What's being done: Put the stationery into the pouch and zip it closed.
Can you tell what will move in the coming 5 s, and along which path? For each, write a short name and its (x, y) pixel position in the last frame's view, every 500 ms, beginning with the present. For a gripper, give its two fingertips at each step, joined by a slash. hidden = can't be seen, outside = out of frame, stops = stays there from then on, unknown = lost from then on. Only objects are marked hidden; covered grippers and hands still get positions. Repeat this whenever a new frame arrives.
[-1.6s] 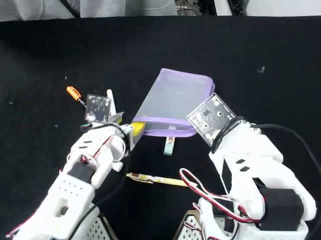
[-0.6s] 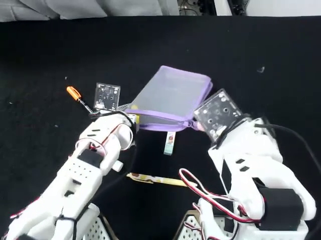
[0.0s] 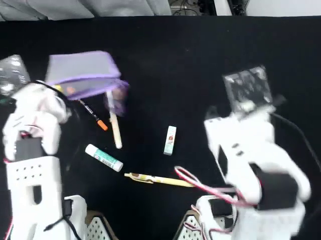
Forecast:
purple mesh zipper pouch: (83, 74) (49, 76) (16, 77) (3, 78) (3, 78) (3, 78) (29, 60) (80, 54) (105, 69) (120, 85) (125, 89)
white and cream pen: (114, 119) (114, 119) (114, 119) (115, 119) (117, 119) (118, 119) (128, 103) (156, 69) (173, 49) stops
left gripper: (54, 84)/(57, 86) outside outside outside outside outside (6, 65)/(9, 67) (48, 60)/(51, 62) (72, 70)/(75, 73) (89, 83)/(92, 86) (94, 87)/(97, 90)
right gripper: (211, 107)/(247, 96) (168, 107)/(197, 98) (126, 107)/(148, 99) (109, 107)/(126, 101) (110, 107)/(122, 102) (111, 106)/(118, 104) (121, 89)/(128, 87) (151, 52)/(159, 50) (167, 31)/(178, 30) (164, 30)/(178, 28) (166, 31)/(181, 29)

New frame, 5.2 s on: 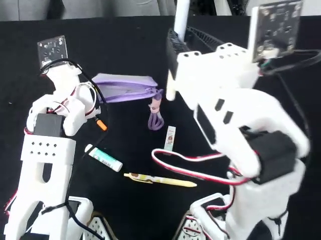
purple mesh zipper pouch: (124, 88) (124, 88) (124, 88) (124, 88) (124, 87) (123, 86) (105, 81) (68, 72) (24, 68) (10, 66) (4, 65)
white and cream pen: (178, 45) (179, 41) (160, 54) (142, 66) (133, 70) (132, 81) (107, 84) (63, 76) (19, 72) (9, 73) hidden
left gripper: (93, 87)/(96, 89) (93, 87)/(96, 89) (93, 87)/(96, 89) (93, 87)/(96, 89) (93, 87)/(96, 89) (93, 86)/(96, 89) (74, 83)/(77, 86) (37, 79)/(40, 81) (0, 78)/(3, 80) outside outside
right gripper: (171, 29)/(186, 28) (174, 34)/(189, 33) (155, 49)/(169, 46) (136, 64)/(149, 60) (127, 68)/(139, 63) (121, 75)/(135, 63) (115, 84)/(134, 65) (110, 89)/(135, 67) (105, 95)/(129, 79) (93, 105)/(113, 92) (85, 115)/(99, 103)

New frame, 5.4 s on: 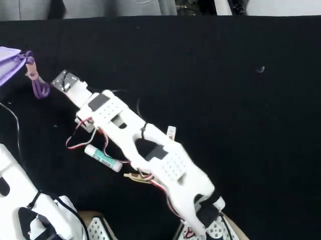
purple mesh zipper pouch: (4, 65) (30, 68) (56, 71) (79, 75) (95, 81) (104, 83) (102, 82) (102, 82) (102, 82) (101, 81) (89, 77)
white and cream pen: hidden hidden hidden (76, 77) (90, 82) (98, 84) (97, 83) (97, 83) (98, 83) (97, 82) (85, 79)
orange and black marker: hidden hidden hidden (127, 15) (125, 20) (119, 25) (107, 36) (97, 51) (92, 58) (86, 62) (78, 66)
left gripper: outside outside outside (45, 76)/(48, 79) (61, 78)/(64, 80) (70, 78)/(73, 81) (70, 77)/(73, 80) (70, 77)/(73, 80) (70, 77)/(73, 80) (67, 77)/(70, 80) (55, 75)/(58, 78)
right gripper: (88, 116)/(96, 111) (103, 86)/(111, 82) (117, 56)/(126, 52) (128, 34)/(137, 30) (125, 39)/(136, 34) (119, 44)/(131, 37) (107, 54)/(117, 48) (98, 71)/(107, 63) (96, 75)/(105, 67) (95, 76)/(104, 67) (104, 71)/(118, 57)

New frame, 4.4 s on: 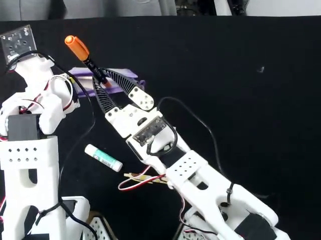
purple mesh zipper pouch: (104, 82) (91, 78) (79, 74) (60, 71) (43, 70) (39, 70) (33, 70) (33, 70) (33, 70) (69, 71) (93, 74)
white and cream pen: (99, 83) (87, 80) (76, 77) (59, 74) (44, 74) (38, 73) (29, 71) (29, 71) (29, 71) (64, 73) (88, 75)
orange and black marker: (88, 61) (80, 65) (72, 68) (56, 70) (41, 68) (37, 69) (30, 71) (30, 71) (30, 71) (65, 72) (89, 76)
green and white glue stick: (104, 158) (104, 158) (104, 158) (104, 158) (104, 158) (104, 158) (104, 158) hidden hidden (122, 80) (106, 78)
left gripper: (70, 77)/(73, 80) (57, 76)/(60, 78) (45, 74)/(48, 76) (27, 73)/(30, 75) (11, 74)/(14, 76) (8, 74)/(11, 77) (4, 76)/(7, 79) (4, 76)/(7, 79) (4, 76)/(7, 79) (35, 70)/(38, 72) (57, 68)/(60, 70)
right gripper: (93, 77)/(102, 68) (102, 72)/(115, 59) (111, 67)/(128, 50) (110, 82)/(131, 62) (100, 123)/(119, 106) (96, 152)/(111, 134) (97, 161)/(108, 145) (101, 156)/(109, 145) (104, 140)/(115, 130) (112, 83)/(126, 72) (95, 79)/(110, 65)

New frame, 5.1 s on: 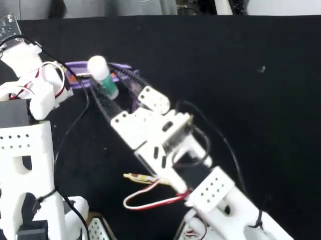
purple mesh zipper pouch: (98, 74) (101, 77) (103, 80) (103, 81) (95, 76) (79, 72) (59, 69) (40, 67) (35, 67) (29, 67) (29, 67)
white and cream pen: (93, 75) (95, 79) (97, 83) (98, 83) (90, 78) (73, 73) (54, 70) (34, 67) (29, 67) (24, 67) (24, 67)
orange and black marker: (94, 76) (95, 79) (96, 83) (97, 83) (90, 79) (75, 74) (56, 71) (37, 67) (32, 67) (26, 68) (26, 68)
green and white glue stick: (103, 77) (99, 73) (94, 70) (96, 66) (106, 76) (116, 97) (121, 118) (126, 139) (126, 139) (126, 139) (125, 142)
left gripper: (62, 67)/(65, 70) (64, 71)/(67, 73) (66, 74)/(69, 76) (67, 74)/(70, 77) (60, 72)/(63, 75) (45, 71)/(48, 74) (27, 71)/(30, 74) (9, 71)/(12, 74) (5, 73)/(8, 75) (1, 74)/(3, 77) (1, 74)/(3, 77)
right gripper: (91, 78)/(107, 64) (88, 74)/(103, 61) (84, 70)/(99, 58) (87, 70)/(103, 55) (92, 72)/(105, 58) (98, 79)/(111, 66) (105, 88)/(123, 75) (112, 97)/(134, 83) (115, 118)/(135, 104) (118, 139)/(136, 125) (116, 143)/(125, 134)

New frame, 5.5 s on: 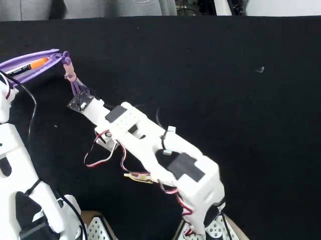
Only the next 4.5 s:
purple mesh zipper pouch: (29, 67) (53, 72) (76, 78) (97, 82) (107, 83) (108, 83) (108, 84) (107, 83) (89, 79) (80, 77)
white and cream pen: (24, 67) (48, 73) (71, 79) (92, 83) (101, 84) (103, 85) (103, 85) hidden hidden hidden
orange and black marker: (26, 68) (49, 74) (73, 80) (93, 85) (103, 86) (105, 86) (104, 87) (104, 86) (85, 82) (76, 80)
green and white glue stick: hidden hidden hidden (129, 65) (117, 68) (112, 72) (105, 74) (109, 83) (80, 81) (65, 80)
left gripper: (1, 74)/(3, 77) (23, 75)/(26, 78) (46, 76)/(49, 79) (65, 77)/(68, 80) (74, 79)/(77, 81) (76, 79)/(79, 82) (76, 79)/(79, 82) (75, 79)/(78, 81) (57, 76)/(60, 79) (47, 75)/(50, 78)
right gripper: (107, 146)/(116, 136) (111, 116)/(122, 105) (114, 85)/(127, 75) (114, 61)/(130, 51) (102, 61)/(118, 50) (99, 65)/(115, 55) (94, 69)/(109, 58) (95, 71)/(113, 55) (124, 57)/(137, 46) (141, 90)/(154, 80)

